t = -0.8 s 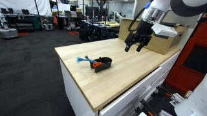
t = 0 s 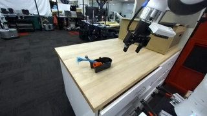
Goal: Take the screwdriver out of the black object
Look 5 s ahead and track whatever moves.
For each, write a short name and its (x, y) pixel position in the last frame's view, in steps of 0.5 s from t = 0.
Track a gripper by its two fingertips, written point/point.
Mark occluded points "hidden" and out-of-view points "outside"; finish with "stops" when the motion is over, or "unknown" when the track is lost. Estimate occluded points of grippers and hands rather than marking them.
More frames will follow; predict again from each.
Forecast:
orange screwdriver: (98, 64) (98, 64) (98, 64) (98, 64) (97, 64) (96, 64) (94, 62) (93, 54) (104, 47) (115, 52) (122, 59)
gripper: (136, 51)/(125, 51) (123, 57)/(110, 53) (109, 60)/(97, 53) (103, 63)/(92, 56) (101, 65)/(92, 58) (97, 66)/(93, 62) (96, 65)/(93, 62) (94, 57)/(90, 53) (102, 47)/(100, 44) (119, 52)/(116, 49) (122, 61)/(120, 59)

